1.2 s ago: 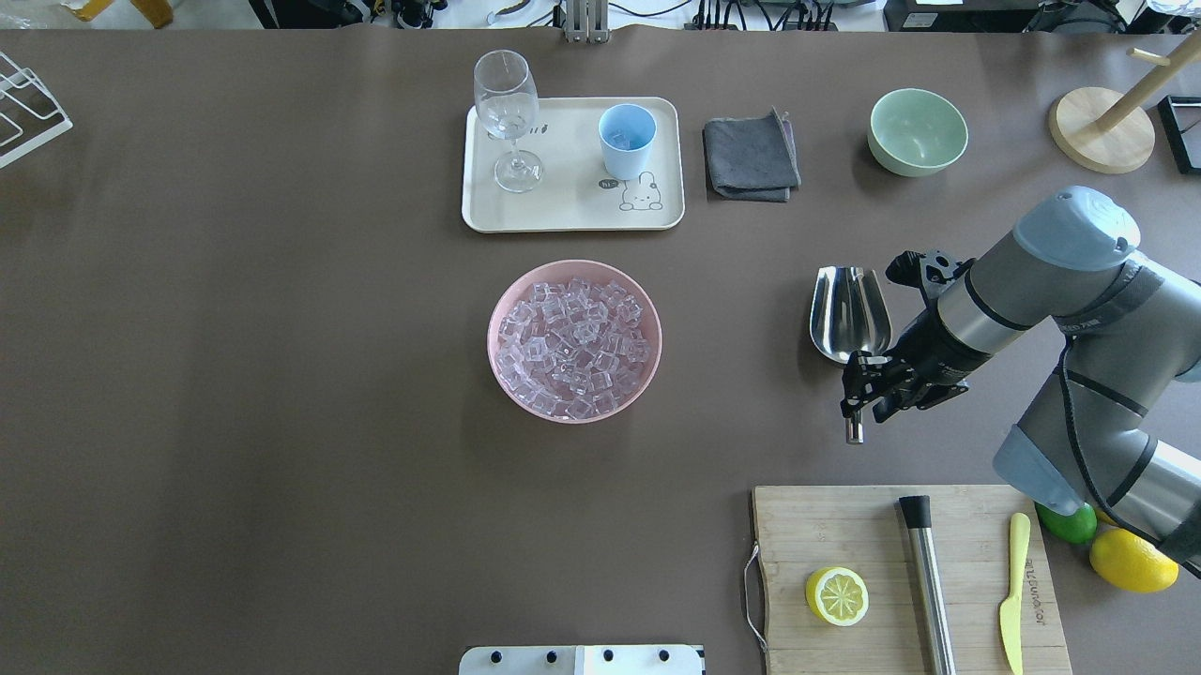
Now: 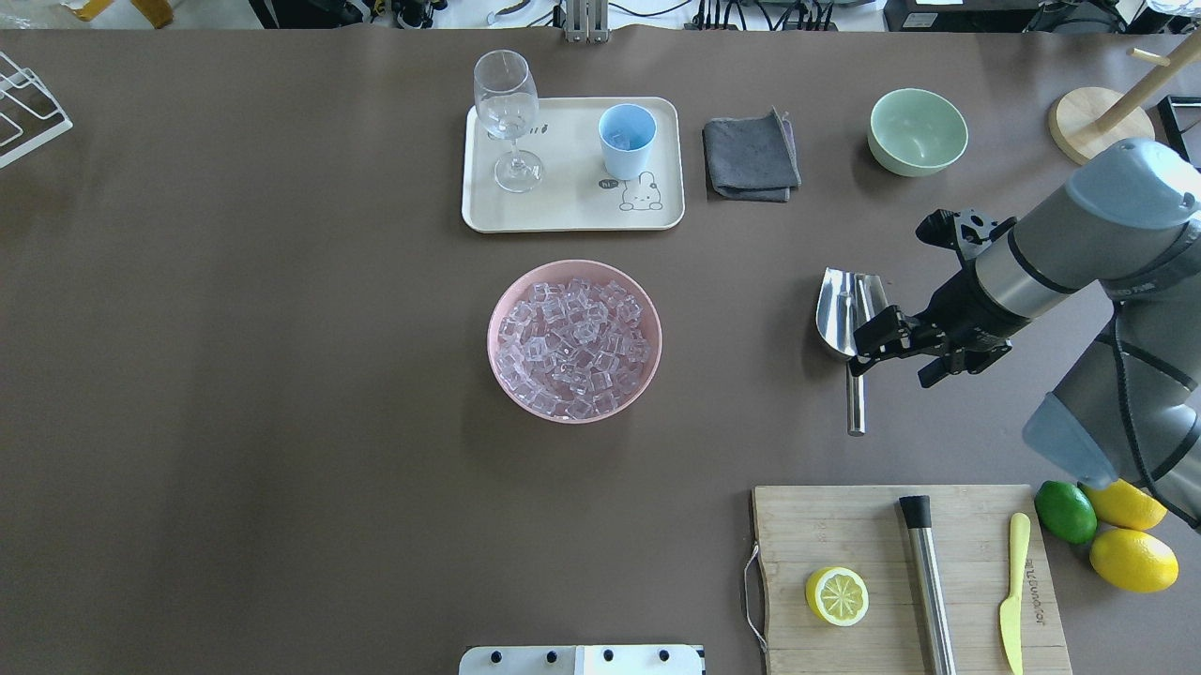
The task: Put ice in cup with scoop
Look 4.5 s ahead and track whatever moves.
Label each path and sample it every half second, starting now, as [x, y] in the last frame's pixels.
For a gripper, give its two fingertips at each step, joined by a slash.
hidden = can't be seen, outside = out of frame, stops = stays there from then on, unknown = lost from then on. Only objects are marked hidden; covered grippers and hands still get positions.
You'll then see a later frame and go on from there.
robot's right gripper: [843, 382]/[907, 393] [960, 334]/[1020, 336] [1175, 317]/outside outside outside outside outside outside stops

